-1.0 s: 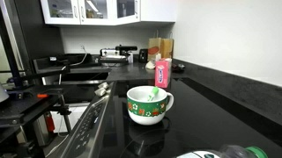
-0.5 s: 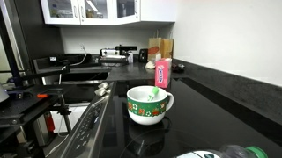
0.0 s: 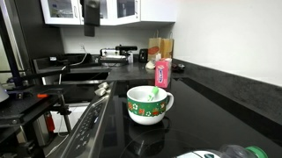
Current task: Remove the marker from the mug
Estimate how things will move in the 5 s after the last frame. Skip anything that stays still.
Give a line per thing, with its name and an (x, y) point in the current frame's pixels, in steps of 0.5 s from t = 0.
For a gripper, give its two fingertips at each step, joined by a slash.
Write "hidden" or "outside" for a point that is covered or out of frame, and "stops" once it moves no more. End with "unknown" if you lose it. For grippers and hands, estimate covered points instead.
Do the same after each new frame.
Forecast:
green and white marker: (149, 100) (149, 100) (149, 100) (149, 100) (149, 100) (147, 100) (145, 99) (147, 94) (141, 75) (151, 67) (180, 87)
gripper: (93, 25)/(89, 35) (126, 70)/(107, 64) (150, 82)/(128, 76) (152, 96)/(139, 91) (155, 102)/(140, 96) (149, 104)/(142, 101) (148, 104)/(144, 102) (153, 93)/(148, 92) (147, 71)/(143, 71) (155, 62)/(150, 62) (189, 83)/(183, 83)

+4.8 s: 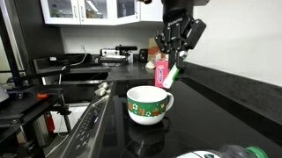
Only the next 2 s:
green and white marker: (173, 73) (190, 107) (193, 116) (195, 122) (196, 128)
gripper: (178, 68)/(172, 68) (195, 105)/(189, 104) (209, 118)/(188, 112) (242, 81)/(204, 79) (255, 37)/(209, 44)

